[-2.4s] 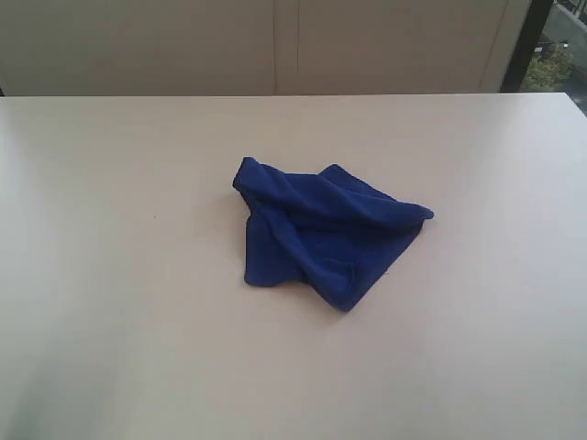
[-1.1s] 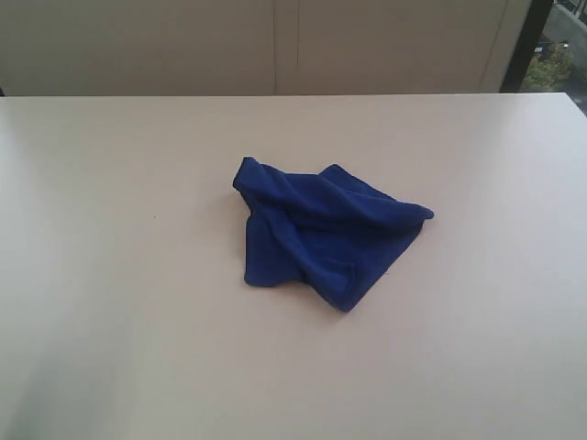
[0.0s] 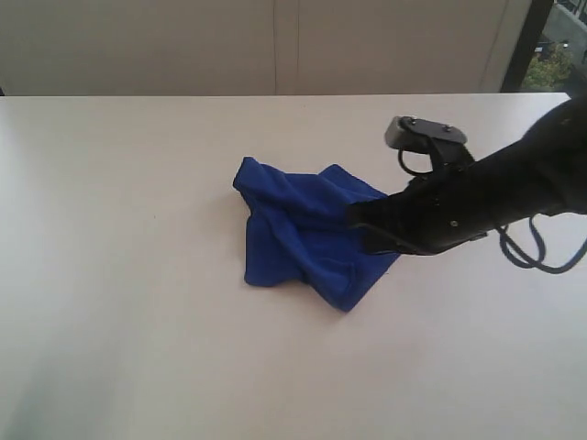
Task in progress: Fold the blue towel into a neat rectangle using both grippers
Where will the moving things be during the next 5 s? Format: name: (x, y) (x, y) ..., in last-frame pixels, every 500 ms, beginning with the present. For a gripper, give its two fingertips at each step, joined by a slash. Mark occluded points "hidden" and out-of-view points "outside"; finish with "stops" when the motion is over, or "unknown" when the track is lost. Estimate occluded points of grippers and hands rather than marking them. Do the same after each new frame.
robot's right gripper: (364, 247)/(364, 247) (356, 257)/(356, 257) (341, 269)/(363, 271) (348, 268)/(357, 270) (353, 268)/(353, 268) (341, 264)/(363, 268) (347, 271)/(353, 273) (349, 230)/(349, 231) (357, 205)/(358, 205) stops

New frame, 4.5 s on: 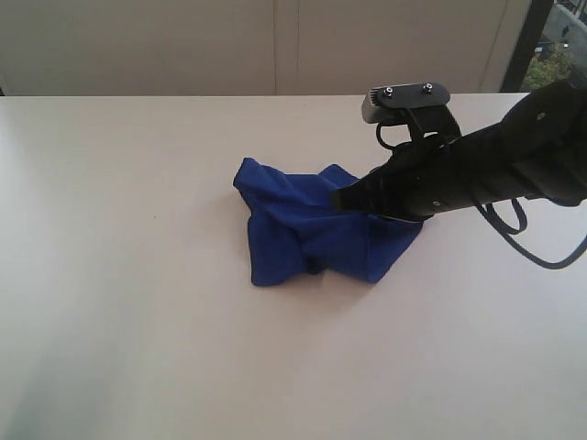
robot's left gripper: outside outside outside (27, 228)/(31, 227) (191, 261)/(194, 261) (243, 264)/(250, 263) (232, 270)/(259, 266) (254, 285)/(270, 282) (257, 282)/(260, 281) (243, 243)/(246, 243) (256, 267)/(274, 275)

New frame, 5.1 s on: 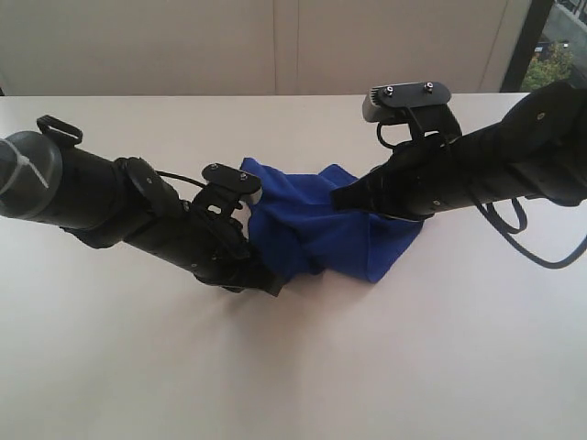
robot's left gripper: (254, 269)/(273, 277) (255, 268)/(274, 275) (255, 266)/(274, 272) (256, 268)/(275, 273) (264, 271)/(267, 271) (252, 247)/(254, 248) (234, 255)/(236, 256) (238, 276)/(270, 275) (264, 292)/(294, 283) (280, 296)/(302, 288) (272, 284)/(274, 283)

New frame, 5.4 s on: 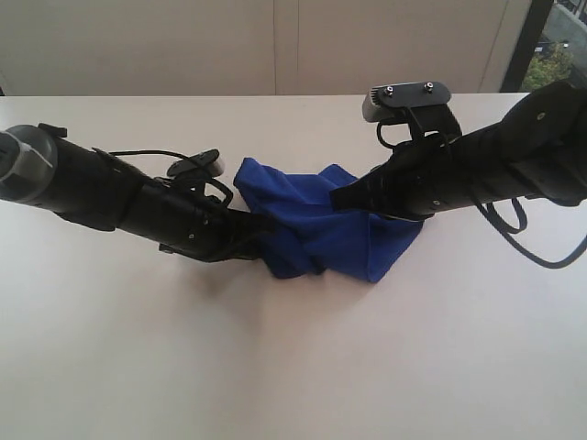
blue towel: (325, 222) (325, 222) (326, 222) (328, 221) (329, 222) (318, 228) (307, 234) stops
robot's left gripper: (251, 267)/(254, 267) (239, 259)/(262, 266) (271, 242)/(298, 261) (274, 248)/(302, 266) (279, 254)/(306, 271) (276, 259)/(279, 262) (198, 259)/(200, 262) (191, 246)/(207, 256) (175, 248)/(201, 255) (181, 275)/(209, 273) (185, 289)/(213, 284)

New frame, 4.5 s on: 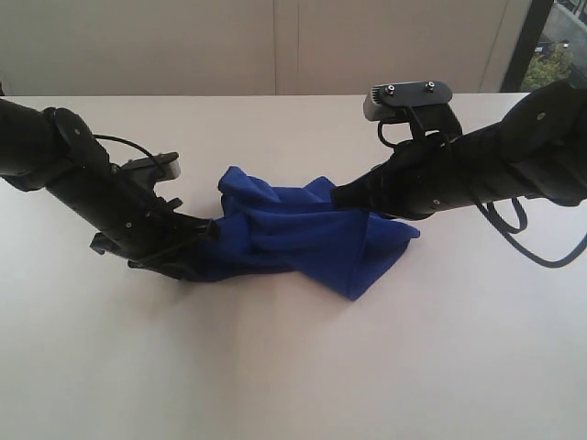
blue towel: (305, 235) (305, 236) (306, 236) (306, 236) (300, 236) (287, 238) (278, 229) (274, 257) (290, 296) (291, 256) (296, 289)
robot's left gripper: (181, 275)/(209, 273) (185, 289)/(213, 284) (195, 297)/(223, 289) (205, 295)/(209, 294) (172, 279)/(175, 279) (153, 237)/(156, 238) (151, 235)/(154, 236) (53, 152)/(57, 155) outside outside outside
robot's right gripper: (359, 202)/(359, 202) (359, 202)/(359, 202) (359, 202)/(359, 202) (359, 202)/(359, 202) (359, 202)/(359, 202) (359, 202)/(359, 202) (358, 196)/(359, 196) (452, 153)/(453, 152) outside outside outside

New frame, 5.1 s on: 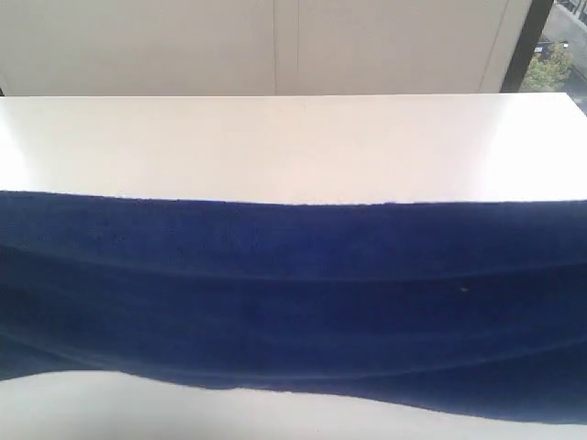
blue towel: (298, 299) (292, 358) (287, 315) (290, 284) (284, 272) (278, 261) stops
robot's left gripper: outside outside (15, 150)/(20, 152) (50, 159)/(55, 161) (72, 162)/(77, 163) (66, 166)/(70, 167) (52, 165)/(91, 176) (35, 130)/(67, 139) (71, 137)/(74, 138) (64, 197)/(68, 197) (60, 202)/(63, 202)
robot's right gripper: outside outside (546, 165)/(547, 165) (524, 161)/(525, 161) (503, 153)/(503, 153) (489, 155)/(490, 155) (473, 157)/(490, 154) (496, 129)/(500, 129) (477, 162)/(477, 162) (480, 182)/(480, 182) (487, 178)/(487, 178)

